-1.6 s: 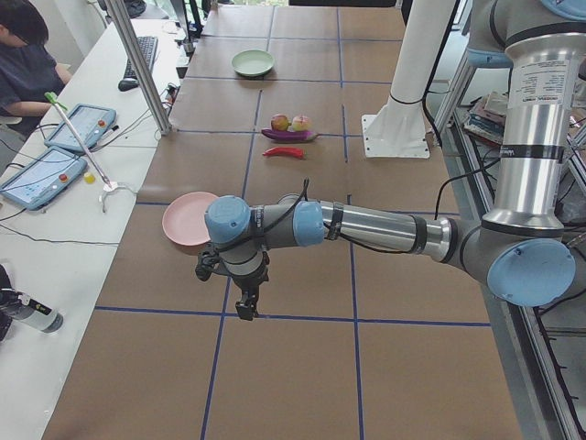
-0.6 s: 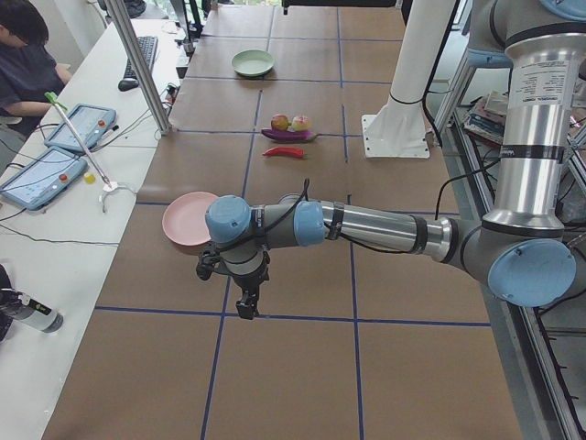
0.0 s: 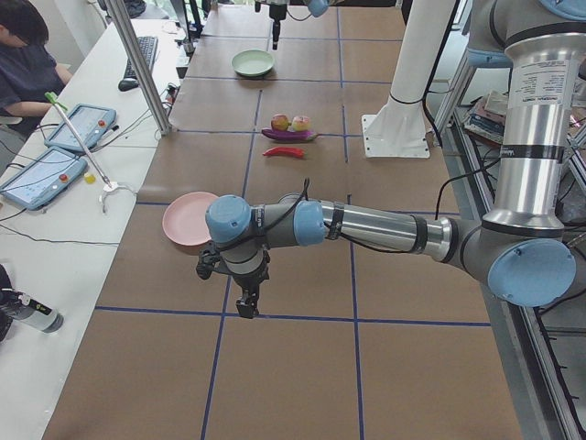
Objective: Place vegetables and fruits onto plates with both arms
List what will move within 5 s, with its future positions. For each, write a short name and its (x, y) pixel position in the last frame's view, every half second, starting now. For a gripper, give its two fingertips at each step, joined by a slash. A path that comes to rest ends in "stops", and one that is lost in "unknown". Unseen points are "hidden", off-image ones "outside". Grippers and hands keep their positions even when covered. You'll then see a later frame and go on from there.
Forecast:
red-yellow pomegranate: (280, 123) (280, 123) (280, 123) (280, 123) (280, 123) (271, 111) (263, 100) (258, 78) (255, 51) (258, 55) (261, 58)
robot's right gripper: (276, 54)/(276, 47) (277, 100)/(279, 90) (271, 123)/(274, 110) (275, 131)/(277, 117) (277, 131)/(279, 117) (277, 130)/(279, 119) (263, 113)/(266, 103) (249, 72)/(250, 64) (255, 57)/(254, 49) (258, 59)/(257, 49) (257, 63)/(257, 54)

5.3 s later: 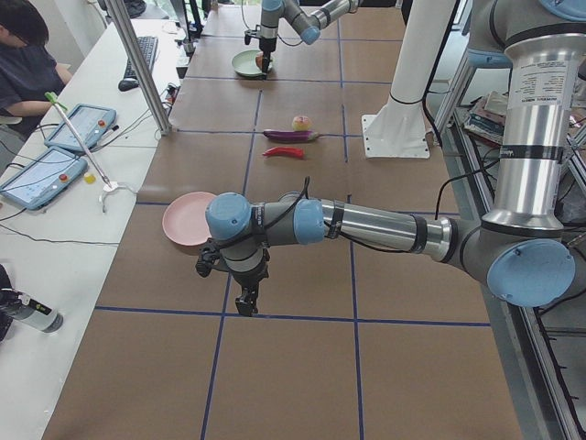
yellow-pink peach: (301, 124) (301, 124) (301, 124) (301, 124) (301, 124) (292, 119) (274, 98) (254, 75) (241, 58) (243, 58) (245, 58)
robot's left gripper: (254, 311)/(264, 279) (254, 311)/(264, 279) (254, 311)/(264, 279) (254, 311)/(264, 279) (254, 311)/(264, 279) (254, 312)/(264, 279) (254, 311)/(264, 279) (254, 311)/(264, 279) (254, 310)/(264, 278) (254, 310)/(264, 278) (249, 299)/(261, 268)
robot's right gripper: (264, 80)/(266, 71) (294, 113)/(296, 102) (304, 126)/(306, 114) (302, 129)/(304, 116) (301, 131)/(303, 118) (294, 127)/(296, 117) (265, 98)/(267, 88) (249, 69)/(248, 59) (243, 62)/(242, 53) (246, 60)/(246, 49) (245, 30)/(244, 21)

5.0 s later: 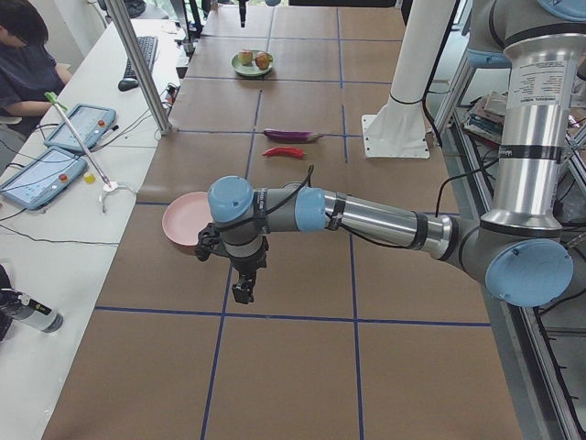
purple eggplant: (290, 136) (290, 136) (290, 136) (290, 136) (290, 136) (288, 134) (282, 131) (276, 127) (241, 161) (206, 197) (202, 206)
robot's left gripper: (249, 299)/(261, 268) (223, 270)/(241, 244) (237, 206)/(248, 182) (281, 151)/(286, 132) (290, 133)/(290, 118) (292, 137)/(291, 125) (292, 142)/(292, 134) (282, 133)/(282, 129) (234, 157)/(235, 152) (205, 205)/(207, 200) (204, 204)/(208, 189)
robot's right gripper: (245, 30)/(244, 21) (266, 7)/outside (285, 2)/outside (288, 1)/outside stops

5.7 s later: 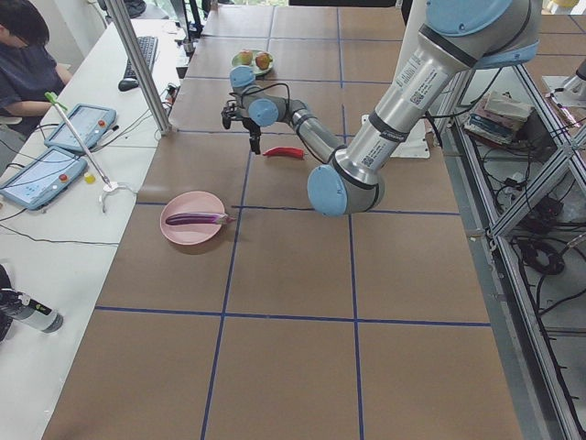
red chili pepper: (284, 152) (284, 152) (279, 152) (262, 153) (239, 173) (215, 192) (199, 206) hidden hidden hidden (199, 206)
robot's left gripper: (258, 155)/(259, 138) (290, 158)/(291, 144) (291, 157)/(292, 148) (265, 153)/(265, 149) (215, 182)/(216, 178) (200, 200)/(203, 191) (191, 211)/(200, 192) (180, 266)/(196, 241) (202, 299)/(216, 268) (238, 304)/(249, 272) (247, 305)/(257, 272)

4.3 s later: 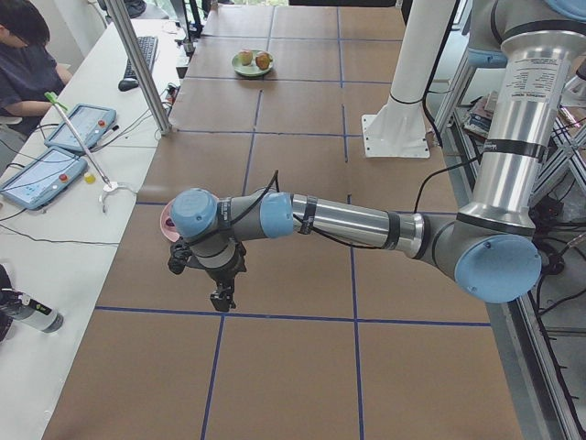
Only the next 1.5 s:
robot's left gripper: (231, 306)/(241, 273) (244, 304)/(254, 271) (249, 306)/(259, 273) (249, 307)/(259, 274)

